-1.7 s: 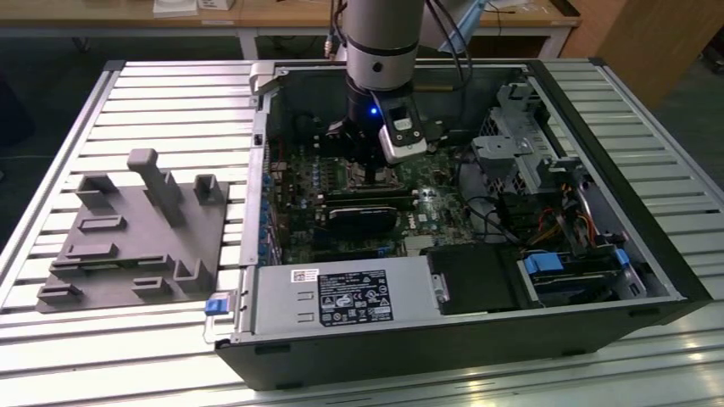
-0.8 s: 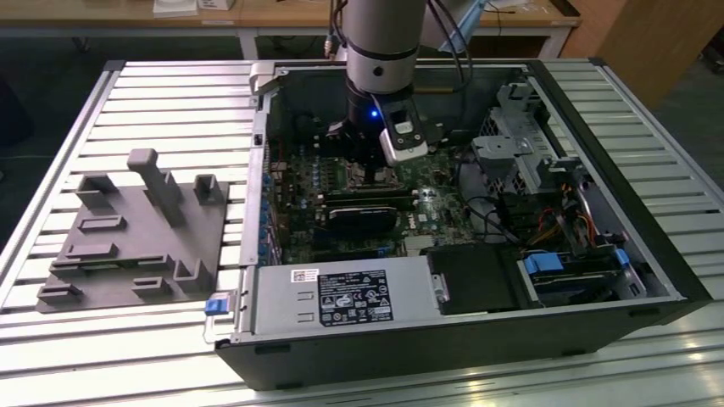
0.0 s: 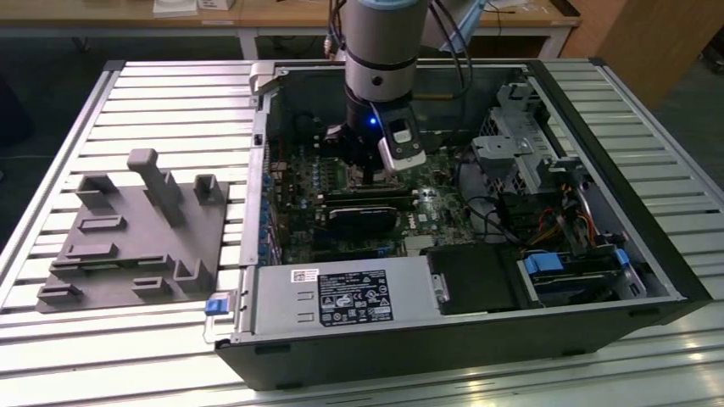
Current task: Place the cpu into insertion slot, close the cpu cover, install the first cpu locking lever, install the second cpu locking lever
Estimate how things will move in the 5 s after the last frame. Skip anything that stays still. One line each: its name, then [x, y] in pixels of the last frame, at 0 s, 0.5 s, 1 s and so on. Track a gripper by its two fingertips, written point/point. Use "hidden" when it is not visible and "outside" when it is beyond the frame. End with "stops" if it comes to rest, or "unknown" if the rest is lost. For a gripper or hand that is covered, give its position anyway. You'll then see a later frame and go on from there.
gripper: [368, 187]/[368, 187] [367, 189]/[366, 189] [366, 193]/[366, 192] [363, 192]/[363, 192] [363, 191]/[362, 191] [362, 191]/[361, 191] [360, 190]/[360, 190] [359, 190]/[359, 190] [358, 192]/[358, 192] stops

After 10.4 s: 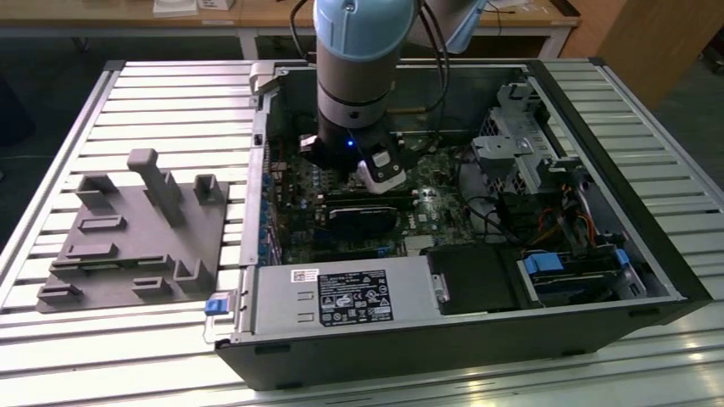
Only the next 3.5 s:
gripper: [344, 182]/[344, 182] [344, 181]/[344, 181] [346, 182]/[345, 182] [351, 182]/[351, 182] [359, 183]/[359, 183] [366, 183]/[366, 183] [371, 184]/[371, 184] [371, 179]/[370, 179]

